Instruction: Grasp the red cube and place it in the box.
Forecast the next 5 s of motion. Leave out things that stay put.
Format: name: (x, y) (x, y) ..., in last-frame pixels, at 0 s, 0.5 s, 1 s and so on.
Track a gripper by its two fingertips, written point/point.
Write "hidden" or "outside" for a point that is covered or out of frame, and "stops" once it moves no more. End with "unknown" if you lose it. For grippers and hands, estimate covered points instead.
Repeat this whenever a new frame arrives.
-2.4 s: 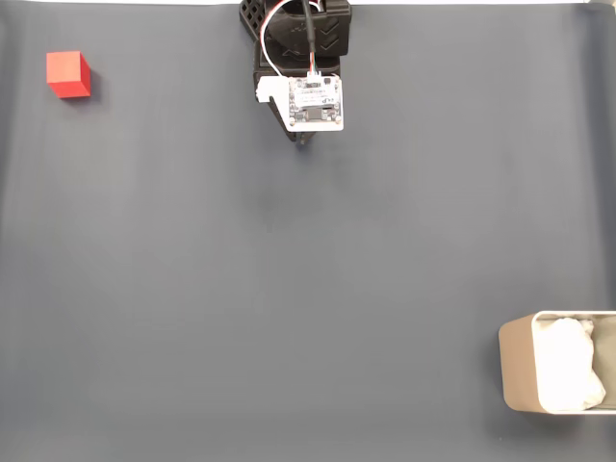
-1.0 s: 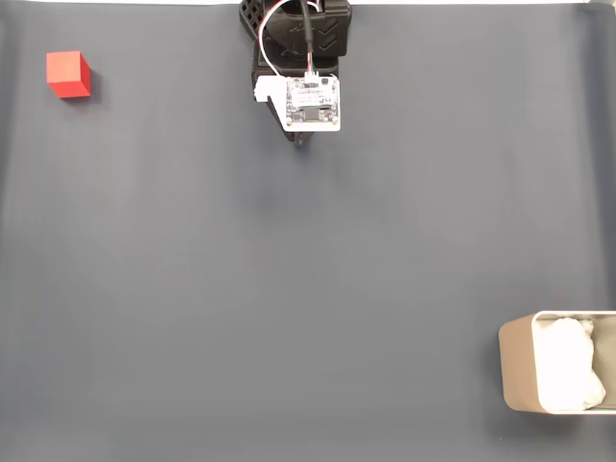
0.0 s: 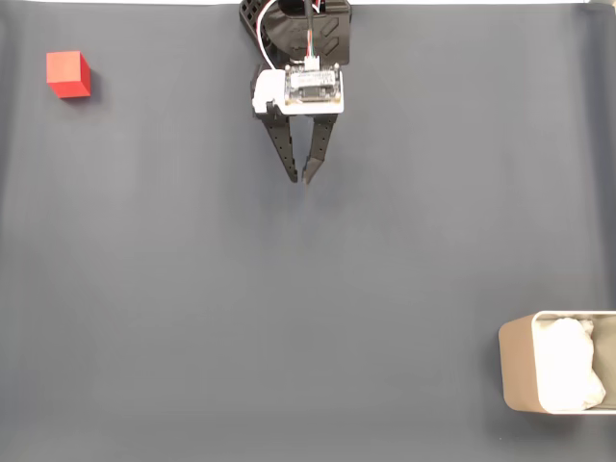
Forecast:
black robot gripper: (295, 181)/(306, 183) (296, 192)/(308, 193) (298, 203)/(311, 204) (207, 187)/(218, 193) (115, 171)/(126, 181) (61, 162)/(70, 174) outside outside outside (85, 0)/(90, 38) (88, 0)/(90, 53)

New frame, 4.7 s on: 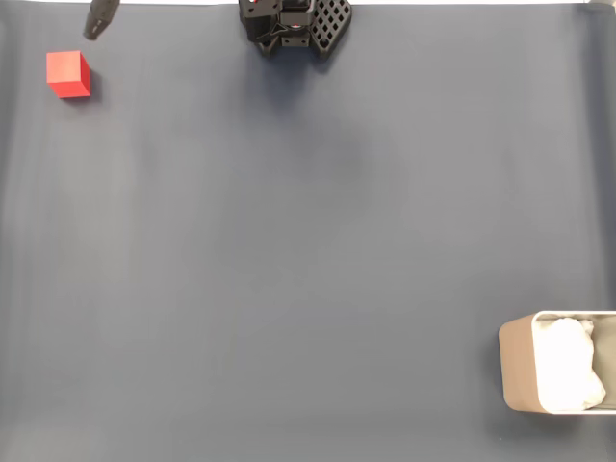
red cube: (68, 74) (68, 74) (68, 74) (68, 74) (68, 74) (68, 74) (68, 75) (67, 79) (67, 79) (65, 83) (64, 88)
black robot gripper: (85, 0)/(90, 38) (87, 0)/(87, 62) (79, 0)/(73, 80) (84, 14)/(79, 95) (86, 30)/(84, 110) (86, 45)/(83, 122) (82, 57)/(75, 129) (74, 67)/(61, 135) (73, 69)/(60, 131) (70, 72)/(60, 105) (67, 75)/(60, 104)

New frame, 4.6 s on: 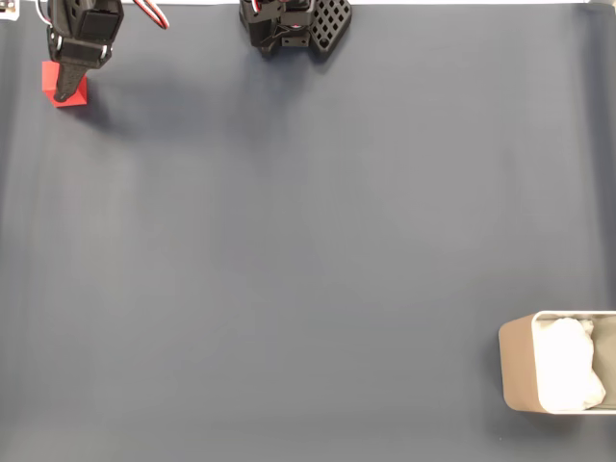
red cube: (64, 84) (64, 89) (64, 93) (67, 133) (123, 194) (270, 245) (427, 255) (533, 278) (586, 324) (604, 348) (606, 352)
black robot gripper: (69, 72)/(60, 99) (67, 76)/(61, 105) (64, 80)/(61, 111) (59, 113)/(71, 152) (105, 171)/(140, 211) (245, 233)/(300, 252) (398, 254)/(457, 249) (505, 283)/(564, 264) (563, 332)/(614, 309) (586, 356)/(614, 331) (590, 362)/(614, 336)

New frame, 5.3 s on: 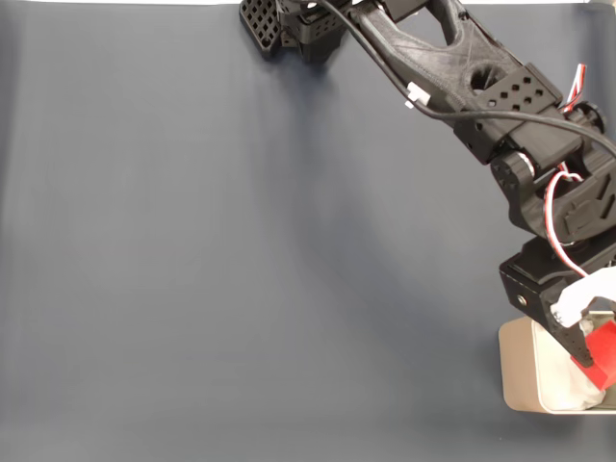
red cube: (603, 354) (600, 353) (589, 352) (571, 354) (553, 356) stops
black robot gripper: (588, 365)/(614, 339) (584, 364)/(614, 338) (574, 362)/(614, 334) (576, 367)/(614, 333) (578, 372)/(614, 333) (583, 375)/(614, 339) (567, 385)/(595, 367) (492, 378)/(506, 375) (366, 325)/(380, 326) (318, 226)/(330, 227) (295, 179)/(305, 183)

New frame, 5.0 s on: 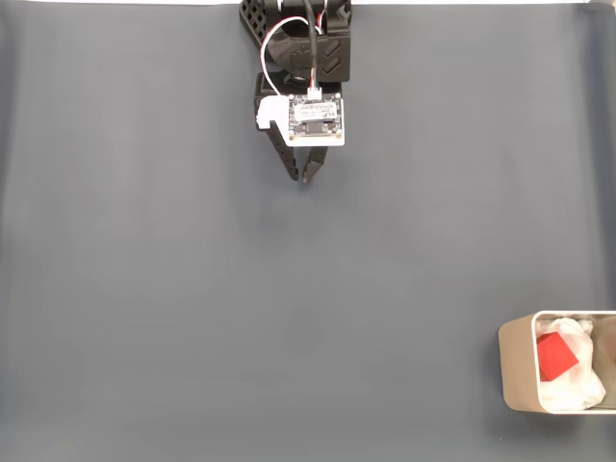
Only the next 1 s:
black robot gripper: (295, 179)/(305, 183) (294, 146)/(303, 149) (295, 142)/(303, 145)

